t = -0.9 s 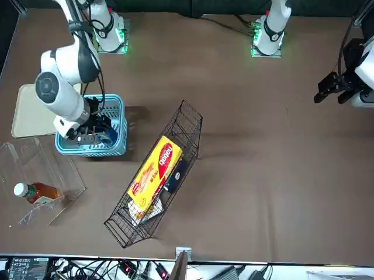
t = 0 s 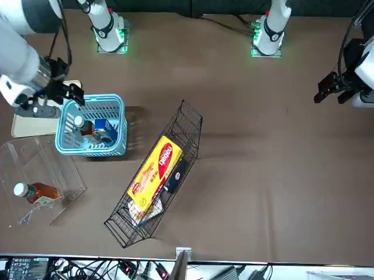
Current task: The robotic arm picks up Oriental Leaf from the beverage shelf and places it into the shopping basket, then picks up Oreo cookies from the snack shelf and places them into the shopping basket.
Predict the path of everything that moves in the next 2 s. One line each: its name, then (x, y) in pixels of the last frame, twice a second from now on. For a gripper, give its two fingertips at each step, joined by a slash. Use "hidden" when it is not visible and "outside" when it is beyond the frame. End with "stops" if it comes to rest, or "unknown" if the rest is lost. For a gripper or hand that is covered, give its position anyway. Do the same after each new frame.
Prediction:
left gripper: (83, 104)/(61, 103) (64, 99)/(40, 97) (56, 97)/(32, 96) stops

